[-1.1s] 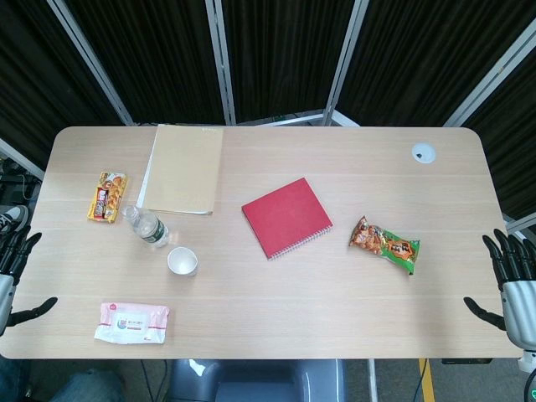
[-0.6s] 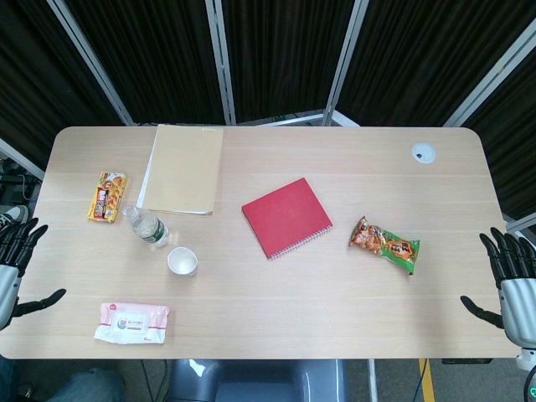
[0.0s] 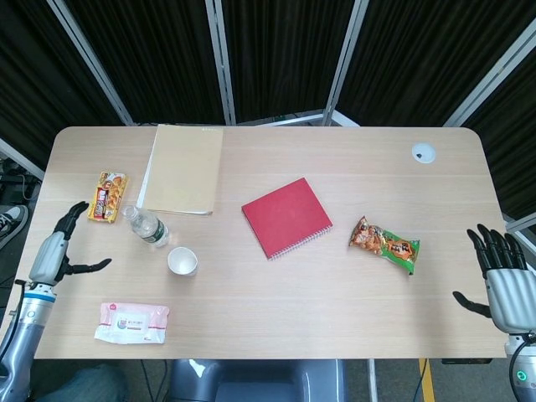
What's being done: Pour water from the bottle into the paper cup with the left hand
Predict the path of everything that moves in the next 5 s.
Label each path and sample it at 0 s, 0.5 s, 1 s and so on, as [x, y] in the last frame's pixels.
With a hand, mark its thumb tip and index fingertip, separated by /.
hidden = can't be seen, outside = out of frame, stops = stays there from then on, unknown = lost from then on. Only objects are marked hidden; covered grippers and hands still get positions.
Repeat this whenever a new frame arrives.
clear plastic water bottle: [147, 226] [147, 226] [147, 226] [149, 226] [152, 224] [148, 215] [147, 203] [136, 221] [133, 235] [134, 234] [133, 229]
left robot hand: [111, 260]/[88, 203] [141, 248]/[124, 197] [156, 242]/[142, 193] [164, 233]/[153, 192] [167, 227]/[167, 209] [165, 219]/[164, 209] [164, 211]/[164, 199] [141, 235]/[152, 210] [132, 249]/[149, 222] [135, 248]/[151, 223] [137, 245]/[155, 220]
right robot hand: [454, 292]/[468, 230] [455, 290]/[470, 228] [459, 288]/[474, 227] [460, 288]/[474, 227] [460, 289]/[474, 228] [460, 289]/[474, 228] [461, 289]/[477, 228] [466, 290]/[483, 228] [470, 290]/[489, 229] stops

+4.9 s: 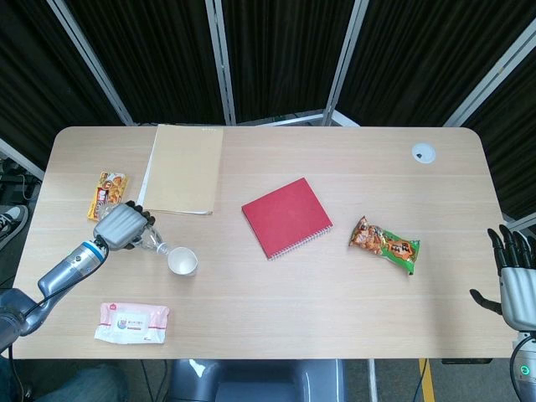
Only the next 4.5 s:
clear plastic water bottle: [132, 229] [133, 225] [130, 223] [133, 224] [138, 216] [147, 209] [158, 218] [163, 225] stops
left robot hand: [137, 245]/[154, 220] [139, 242]/[157, 218] [137, 241]/[154, 215] [139, 241]/[155, 215] [149, 226]/[155, 207] [165, 215]/[163, 204] [178, 225]/[174, 211] [181, 231]/[178, 210] [169, 234]/[167, 193] [121, 240]/[102, 180]

